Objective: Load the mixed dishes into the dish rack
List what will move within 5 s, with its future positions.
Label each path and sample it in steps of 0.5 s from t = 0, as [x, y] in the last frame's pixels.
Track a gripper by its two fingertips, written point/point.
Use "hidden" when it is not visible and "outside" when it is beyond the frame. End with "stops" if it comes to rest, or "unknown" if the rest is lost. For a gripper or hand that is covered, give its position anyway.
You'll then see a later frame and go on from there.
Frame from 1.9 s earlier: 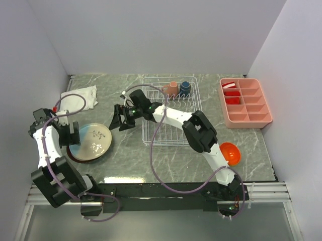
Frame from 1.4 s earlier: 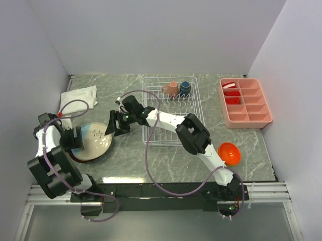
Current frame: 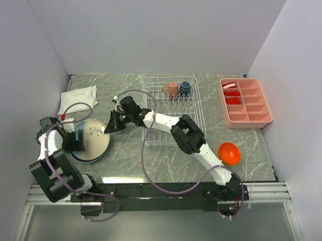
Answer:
cream and blue floral plate: [91, 140] [94, 128] [120, 98] [154, 80] [174, 81] [183, 82] [193, 84] [197, 88] [196, 92] [195, 95] [196, 97]
robot's left gripper: [70, 152]/[85, 150] [61, 129]/[78, 127] [58, 92]/[77, 93] [91, 83]/[106, 86] [99, 86]/[114, 88] [101, 85]/[115, 87] [106, 83]/[120, 86] [108, 83]/[122, 86] [109, 85]/[122, 88] [109, 86]/[123, 89] [108, 88]/[122, 91]
robot's right gripper: [105, 133]/[105, 133] [108, 127]/[109, 127] [127, 87]/[128, 86] [183, 83]/[185, 83] [182, 78]/[183, 77] [189, 79]/[191, 78] [202, 80]/[204, 80] [204, 83]/[206, 83] [202, 90]/[204, 90] [198, 90]/[205, 90] [191, 87]/[209, 86]

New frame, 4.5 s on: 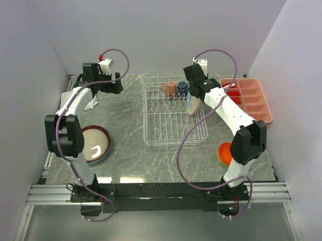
brown-rimmed beige plate: [91, 144] [91, 144] [91, 144] [91, 144] [91, 144] [92, 138] [94, 133] [97, 132] [97, 131] [98, 133] [100, 132]
plain blue plate: [91, 146] [91, 146] [91, 146] [91, 146] [92, 146] [95, 143] [97, 140] [99, 138] [99, 138] [101, 139] [103, 140]
robot's left gripper: [109, 86]/[123, 89] [108, 88]/[123, 91] [69, 112]/[84, 114] [72, 137]/[86, 139] [76, 135]/[80, 136] [75, 125]/[75, 125] [80, 124]/[80, 124] [83, 120]/[83, 121] [83, 119]/[84, 119] [85, 122]/[86, 122] [81, 119]/[84, 120]
robot's right gripper: [199, 91]/[204, 91] [191, 87]/[209, 86] [184, 83]/[202, 80] [167, 96]/[181, 89] [162, 96]/[176, 89] [148, 102]/[160, 93] [125, 113]/[132, 105] [112, 117]/[116, 109] [106, 123]/[109, 117] [103, 121]/[104, 120] [104, 121]/[105, 120]

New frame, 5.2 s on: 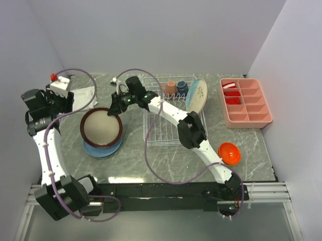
brown-rimmed beige plate: [101, 128] [129, 83] [164, 75] [169, 81] [169, 87] [169, 89] [169, 89] [169, 88] [169, 90] [167, 95] [167, 96]
robot's left gripper: [62, 96]/[74, 100] [70, 79]/[86, 83] [100, 89]/[112, 91] [101, 87]/[113, 88] [101, 87]/[114, 88] [102, 89]/[114, 91] [102, 91]/[115, 92] [102, 91]/[115, 92] [102, 91]/[115, 92] [98, 96]/[112, 97] [91, 109]/[105, 111]
robot's right gripper: [108, 114]/[109, 113] [138, 74]/[141, 73] [172, 69]/[175, 69] [177, 76]/[180, 75] [175, 81]/[177, 80] [174, 81]/[177, 81] [175, 81]/[177, 81] [176, 81]/[178, 80] [176, 83]/[178, 83] [173, 88]/[175, 88] [166, 92]/[179, 90]

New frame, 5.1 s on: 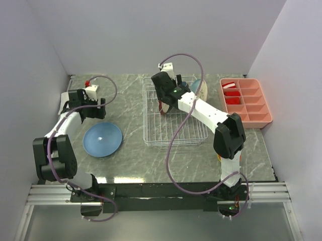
plain blue plate: [103, 140] [103, 140] [103, 140] [103, 133] [110, 111] [119, 104] [127, 101] [133, 95] [145, 83] [157, 76] [158, 83]
robot's left gripper: [91, 111]/[105, 113] [80, 121]/[94, 124] [81, 135]/[90, 136] [89, 130]/[89, 130] [96, 96]/[96, 96] [108, 94]/[108, 94] [114, 91]/[114, 91] [115, 88]/[119, 91] [102, 79]/[114, 83] [102, 82]/[114, 86] [104, 89]/[116, 92]
robot's right gripper: [165, 92]/[179, 90] [163, 84]/[181, 80] [158, 91]/[173, 85] [154, 94]/[167, 87] [142, 93]/[152, 87] [138, 96]/[147, 91] [138, 96]/[143, 94] [142, 94]/[143, 94] [155, 79]/[157, 78] [166, 75]/[168, 75] [170, 79]/[171, 79]

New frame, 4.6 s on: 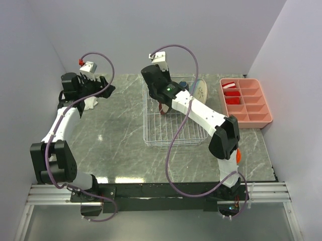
plain blue plate: [157, 79] [158, 85] [159, 90] [160, 94] [159, 96] stops
orange bowl: [229, 153] [229, 153] [229, 153] [229, 153] [229, 153] [229, 153] [229, 153] [229, 153] [229, 153] [232, 145] [218, 132]
robot's left gripper: [102, 84]/[115, 87] [104, 91]/[116, 94] [111, 94]/[123, 99] [117, 98]/[129, 104] [115, 95]/[129, 100] [110, 80]/[125, 87] [123, 81]/[137, 91] [121, 88]/[134, 98] [120, 89]/[133, 99] [121, 91]/[134, 100] [124, 94]/[138, 101]
robot's right gripper: [167, 78]/[169, 77] [170, 81]/[172, 80] [170, 88]/[171, 88] [167, 96]/[168, 95] [161, 101]/[171, 99] [208, 97]/[229, 94] [228, 145]/[242, 137] [222, 163]/[230, 154] [222, 161]/[227, 155] [223, 158]/[223, 158] [225, 129]/[225, 129]

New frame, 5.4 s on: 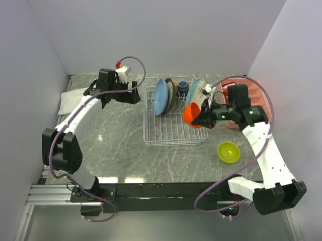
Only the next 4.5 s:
orange bowl: [193, 115] [168, 113] [158, 122] [154, 129] [153, 129] [154, 129] [160, 127] [168, 127] [176, 128] [181, 124]
robot's left gripper: [126, 96]/[140, 99] [126, 98]/[140, 99] [119, 94]/[132, 94] [119, 93]/[132, 93] [118, 93]/[131, 92] [119, 93]/[132, 92] [119, 92]/[132, 91] [121, 90]/[134, 90] [119, 89]/[133, 90] [118, 88]/[132, 89]
robot's right gripper: [192, 122]/[192, 122] [167, 114]/[167, 114] [160, 122]/[160, 122] [154, 127]/[154, 127] [154, 127]/[154, 127] [156, 128]/[156, 128] [164, 125]/[166, 125] [178, 120]/[180, 120] [167, 130]/[168, 130] [175, 127]/[175, 127]

